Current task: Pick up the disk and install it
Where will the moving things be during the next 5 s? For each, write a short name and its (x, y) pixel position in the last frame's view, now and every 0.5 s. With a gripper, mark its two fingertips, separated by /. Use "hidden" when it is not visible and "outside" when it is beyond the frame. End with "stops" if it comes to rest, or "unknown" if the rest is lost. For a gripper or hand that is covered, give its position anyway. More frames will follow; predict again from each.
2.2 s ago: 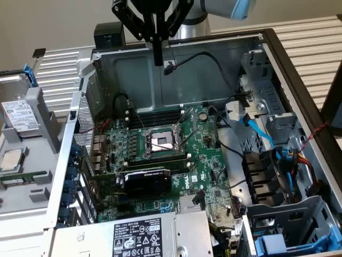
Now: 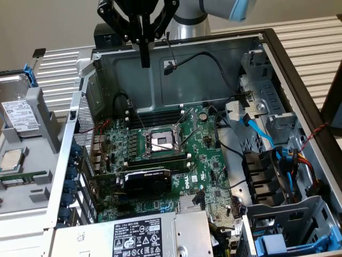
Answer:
black robot gripper: (144, 67)/(148, 67) (130, 69)/(134, 69) (118, 70)/(123, 70) (106, 72)/(110, 71) (94, 71)/(97, 71) (82, 67)/(85, 66) (70, 66)/(74, 66) (60, 67)/(64, 66) (48, 68)/(53, 67) (37, 68)/(42, 68) (37, 62)/(41, 62)

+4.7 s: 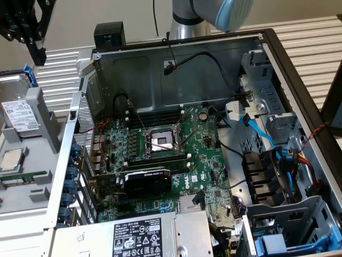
black robot gripper: (37, 65)/(42, 65) (36, 60)/(40, 60) (27, 55)/(31, 56) (20, 53)/(24, 53) (11, 51)/(15, 50) (4, 48)/(8, 48) (1, 46)/(4, 46) outside outside outside outside

